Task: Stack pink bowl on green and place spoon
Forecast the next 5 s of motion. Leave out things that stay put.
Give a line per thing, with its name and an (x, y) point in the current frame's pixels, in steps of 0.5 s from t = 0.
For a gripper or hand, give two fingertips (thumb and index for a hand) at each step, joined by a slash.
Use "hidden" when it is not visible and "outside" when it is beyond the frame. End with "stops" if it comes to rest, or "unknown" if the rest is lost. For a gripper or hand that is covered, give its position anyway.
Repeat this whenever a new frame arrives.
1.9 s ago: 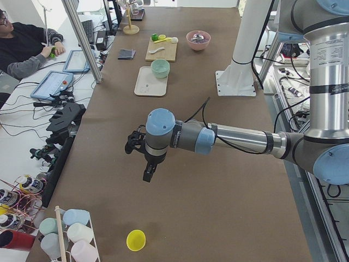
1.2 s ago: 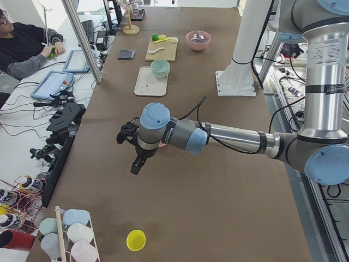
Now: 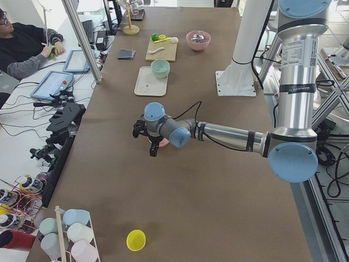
small pink bowl: (159, 139) (159, 139) (159, 139) (158, 138) (157, 131) (154, 121) (152, 112) (152, 98) (151, 84) (155, 74) (158, 67)
robot's left gripper: (155, 155)/(159, 140) (154, 151)/(158, 138) (155, 149)/(157, 142) (156, 147)/(157, 143) (156, 140)/(156, 140) (154, 129)/(154, 129) (153, 121)/(153, 121) (151, 106)/(151, 106) (152, 92)/(152, 92) (157, 82)/(157, 81) (160, 74)/(160, 73)

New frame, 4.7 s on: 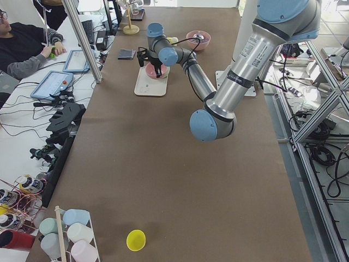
small pink bowl: (156, 70) (158, 64) (158, 62) (158, 61) (158, 61) (158, 61) (159, 62) stops
robot's left gripper: (158, 78)/(158, 77) (161, 71)/(161, 71) (161, 67)/(161, 67) (161, 67)/(161, 67) (161, 67)/(161, 67) (161, 67)/(161, 67) (161, 68)/(160, 68) (162, 69)/(162, 69) stops

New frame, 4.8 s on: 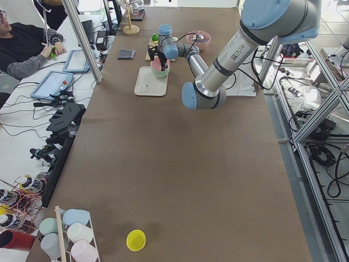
robot's left gripper: (163, 71)/(163, 71) (162, 72)/(161, 69) (159, 79)/(158, 69) (149, 99)/(152, 88) (140, 130)/(147, 117) (142, 149)/(149, 135) (146, 157)/(153, 142) (148, 159)/(154, 144) stops
robot's right gripper: (171, 2)/outside (171, 3)/outside (170, 4)/outside (169, 6)/(167, 3) (167, 14)/(163, 10) (163, 23)/(159, 18) (162, 28)/(157, 23) (160, 34)/(155, 29) (160, 37)/(154, 32) stops

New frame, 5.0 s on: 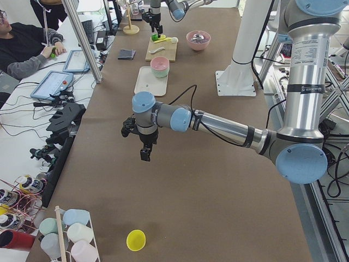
robot's right gripper: (160, 38)/(154, 33) (159, 39)/(154, 34) (159, 40)/(154, 34) (159, 40)/(153, 35) (159, 41)/(153, 35) (159, 41)/(153, 36) (158, 43)/(152, 38) (158, 47)/(152, 42) (161, 48)/(156, 43) (162, 50)/(158, 45) (163, 51)/(160, 47)

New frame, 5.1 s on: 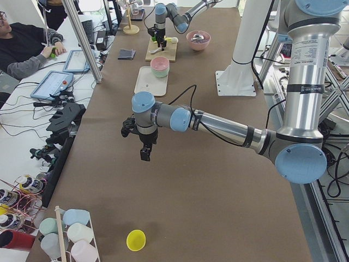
white spoon: (156, 50) (156, 50) (155, 50) (156, 52) (159, 55) (162, 58) (162, 60) (161, 61) (162, 63) stops
hand on the right: (56, 51)/(58, 55) (56, 51)/(58, 55) (56, 51)/(58, 55) (45, 44)/(45, 44) (31, 34)/(29, 31) (18, 24)/(13, 18) (15, 22)/(10, 17) (15, 23)/(11, 18) stops
robot's left gripper: (148, 160)/(154, 145) (148, 160)/(154, 144) (148, 160)/(154, 145) (148, 160)/(154, 145) (148, 160)/(154, 145) (148, 161)/(154, 145) (148, 161)/(154, 146) (148, 161)/(154, 146) (148, 161)/(154, 146) (149, 162)/(155, 147) (151, 173)/(156, 156)
robot's right gripper: (163, 51)/(160, 47) (163, 51)/(160, 49) (161, 50)/(160, 49) (156, 46)/(155, 45) (162, 50)/(162, 49) (170, 60)/(170, 59) (170, 62)/(170, 61) (168, 64)/(168, 60) (164, 61)/(163, 53) (154, 46)/(154, 39) (150, 28)/(149, 22)

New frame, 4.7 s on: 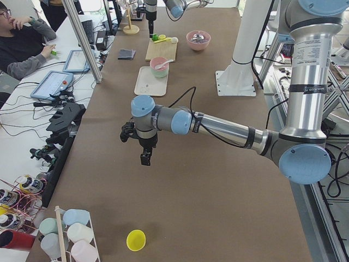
robot's left gripper: (148, 164)/(154, 148) (153, 174)/(157, 157) (153, 175)/(157, 158) (157, 176)/(160, 158) (156, 174)/(160, 156) (157, 180)/(161, 160) (162, 185)/(165, 165) (163, 188)/(167, 168) (167, 192)/(169, 171) (166, 195)/(169, 174) (166, 197)/(169, 177)
robot's right gripper: (152, 39)/(151, 32) (151, 22)/(149, 16) (159, 8)/(157, 2) (172, 3)/outside (183, 3)/outside stops

